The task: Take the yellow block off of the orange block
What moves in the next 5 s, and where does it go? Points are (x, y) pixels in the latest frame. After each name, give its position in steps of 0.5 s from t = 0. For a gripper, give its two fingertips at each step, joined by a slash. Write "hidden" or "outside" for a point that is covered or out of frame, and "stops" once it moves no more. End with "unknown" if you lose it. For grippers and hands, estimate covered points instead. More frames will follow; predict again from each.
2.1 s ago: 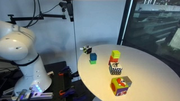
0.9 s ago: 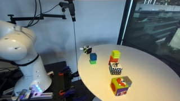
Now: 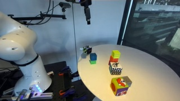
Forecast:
gripper: (88, 25)/(88, 21) (96, 28)/(94, 25) (100, 34)/(98, 31) (105, 39)/(102, 36) (105, 39)/(103, 36) (106, 42)/(104, 38) (111, 45)/(109, 41) (114, 50)/(112, 46) (116, 52)/(113, 48) (117, 53)/(114, 49) (117, 55)/(114, 51)

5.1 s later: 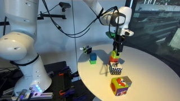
yellow block: (116, 54) (117, 55) (119, 54) (123, 55) (126, 59) (128, 66) (129, 70) stops
gripper: (117, 56)/(114, 51) (116, 56)/(115, 53) (119, 55)/(117, 52) (123, 57)/(121, 54) (125, 60)/(124, 57) (127, 62)/(124, 57) (124, 59)/(122, 54) (117, 53)/(115, 48) (112, 46)/(109, 42) (109, 39)/(106, 35) (106, 31)/(103, 28)

